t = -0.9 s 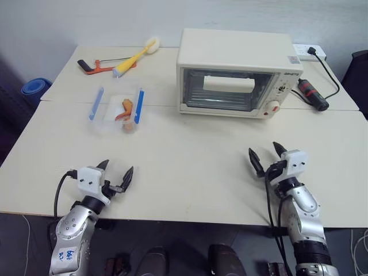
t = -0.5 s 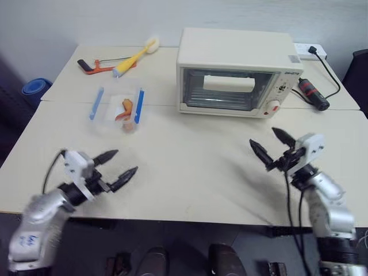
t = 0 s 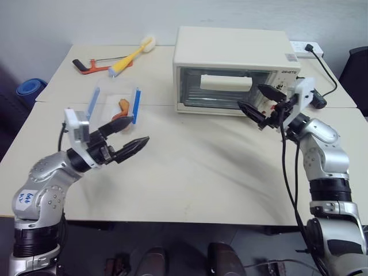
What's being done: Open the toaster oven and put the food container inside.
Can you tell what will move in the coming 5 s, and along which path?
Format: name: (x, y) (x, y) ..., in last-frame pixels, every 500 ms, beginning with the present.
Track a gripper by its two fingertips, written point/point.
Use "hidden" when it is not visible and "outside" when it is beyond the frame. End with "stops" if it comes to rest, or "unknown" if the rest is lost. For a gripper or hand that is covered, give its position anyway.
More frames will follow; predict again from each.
glass toaster oven door with white handle: (223, 89) (221, 98) (221, 103) (232, 110) (226, 126) (224, 133) (228, 135) (220, 132) stops
clear food container with blue clips: (114, 108) (113, 108) (108, 108) (121, 105) (122, 105) (123, 105) (128, 104) (117, 105) (123, 103) (131, 103) (162, 108)
left gripper: (133, 117)/(149, 137) (136, 124)/(152, 141) (171, 85)/(171, 87) (190, 91)/(190, 94) (193, 114)/(196, 117) (161, 131)/(170, 139) (64, 152)/(90, 156) (109, 114)/(114, 118) (125, 109)/(129, 114) (114, 106)/(116, 109) (140, 107)/(142, 110)
right gripper: (237, 102)/(257, 86) (227, 125)/(246, 105) (224, 135)/(241, 111) (239, 140)/(258, 118) (274, 162)/(298, 142) (247, 171)/(263, 145) (233, 167)/(247, 139) (237, 157)/(252, 129) (243, 168)/(260, 141) (244, 168)/(262, 143) (261, 171)/(283, 148)

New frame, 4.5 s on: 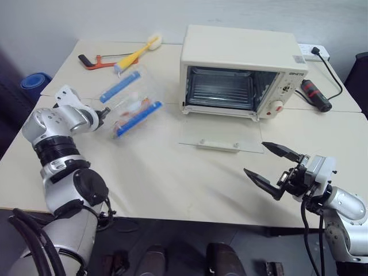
clear food container with blue clips: (131, 103) (162, 108) (192, 113) (210, 119) (212, 123) (213, 123) (213, 122) (224, 107) (223, 100) (221, 93) (221, 88)
left gripper: (114, 106)/(116, 109) (140, 107)/(142, 110) (167, 107)/(167, 111) (187, 104)/(187, 108) (192, 91)/(194, 95) (145, 116)/(147, 119) (182, 135)/(183, 137) (194, 120)/(195, 122) (180, 120)/(181, 123) (165, 120)/(166, 123) (145, 130)/(147, 139)
right gripper: (244, 168)/(262, 143) (261, 171)/(283, 148) (279, 173)/(305, 153) (282, 170)/(312, 152) (269, 171)/(295, 152) (236, 171)/(242, 165) (213, 148)/(214, 145) (227, 130)/(227, 128) (237, 131)/(238, 129) (248, 132)/(249, 130) (258, 141)/(259, 139)

